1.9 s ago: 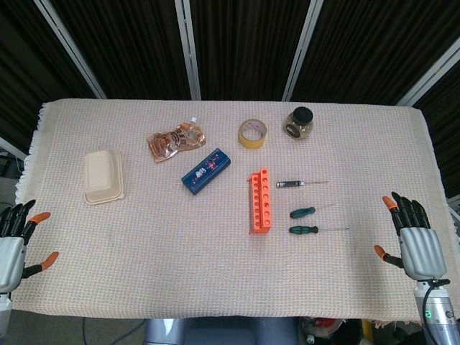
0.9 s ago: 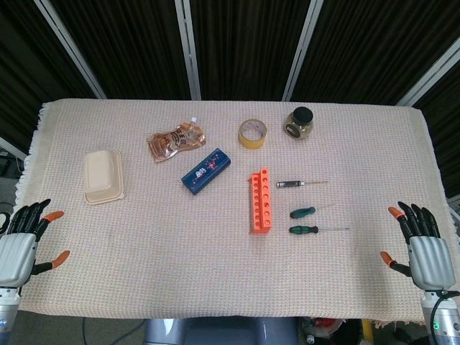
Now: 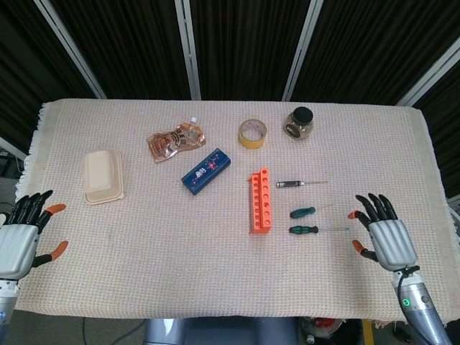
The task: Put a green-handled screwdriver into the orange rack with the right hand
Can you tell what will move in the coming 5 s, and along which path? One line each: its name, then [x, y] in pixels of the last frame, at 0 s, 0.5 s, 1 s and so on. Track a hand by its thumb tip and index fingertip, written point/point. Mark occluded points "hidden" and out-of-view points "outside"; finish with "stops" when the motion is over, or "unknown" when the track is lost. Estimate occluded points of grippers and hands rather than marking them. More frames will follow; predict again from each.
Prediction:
green handled screwdriver: [309, 211] [309, 211] [309, 211] [309, 211] [308, 209] [306, 206] [303, 205] stops
left robot hand: [67, 242]/[65, 206] [73, 234]/[73, 198] [76, 233]/[76, 197] [75, 232]/[75, 197] [74, 232]/[74, 196] [73, 233]/[74, 197] [73, 234]/[73, 198] [73, 235]/[73, 198] [72, 235]/[73, 198] [72, 235]/[72, 197] [80, 236]/[82, 198]
right robot hand: [354, 241]/[349, 216] [330, 237]/[320, 215] [311, 232]/[304, 220] [303, 233]/[296, 221] [303, 235]/[297, 226] [302, 237]/[296, 228] [302, 237]/[296, 227] [301, 237]/[296, 226] [302, 238]/[296, 227] [302, 237]/[296, 225] [308, 237]/[306, 224]

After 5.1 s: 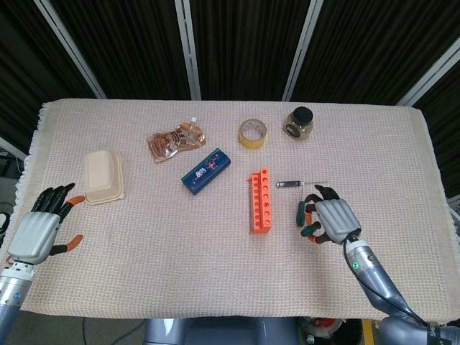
green and black handled screwdriver: [317, 225] [305, 226] [300, 214] [287, 209] [277, 204] [272, 199] [273, 197] [275, 199] [273, 202] stops
left robot hand: [82, 236]/[84, 198] [94, 239]/[100, 201] [101, 244]/[108, 207] [100, 240]/[107, 203] [100, 239]/[107, 202] [99, 239]/[105, 202] [97, 239]/[103, 201] stops
right robot hand: [309, 237]/[309, 224] [301, 236]/[304, 220] [300, 221]/[304, 204] [290, 214]/[293, 198] [277, 208]/[281, 191] [271, 202]/[276, 186] [273, 200]/[277, 184] [275, 202]/[278, 186] [274, 205]/[277, 189] [272, 206]/[274, 190] [273, 206]/[273, 191]

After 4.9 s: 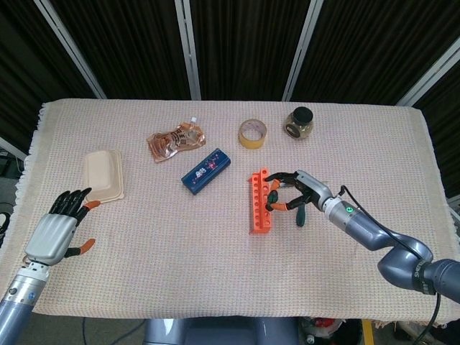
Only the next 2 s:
green and black handled screwdriver: [271, 203] [270, 208] [263, 216] [260, 213] [259, 212]
left robot hand: [94, 239]/[99, 203] [95, 239]/[101, 202] [95, 239]/[101, 202] [93, 238]/[98, 200] [83, 235]/[84, 197]
right robot hand: [272, 206]/[273, 190] [273, 210]/[272, 196] [273, 213]/[270, 197] [283, 204]/[278, 172] [311, 193]/[308, 154]

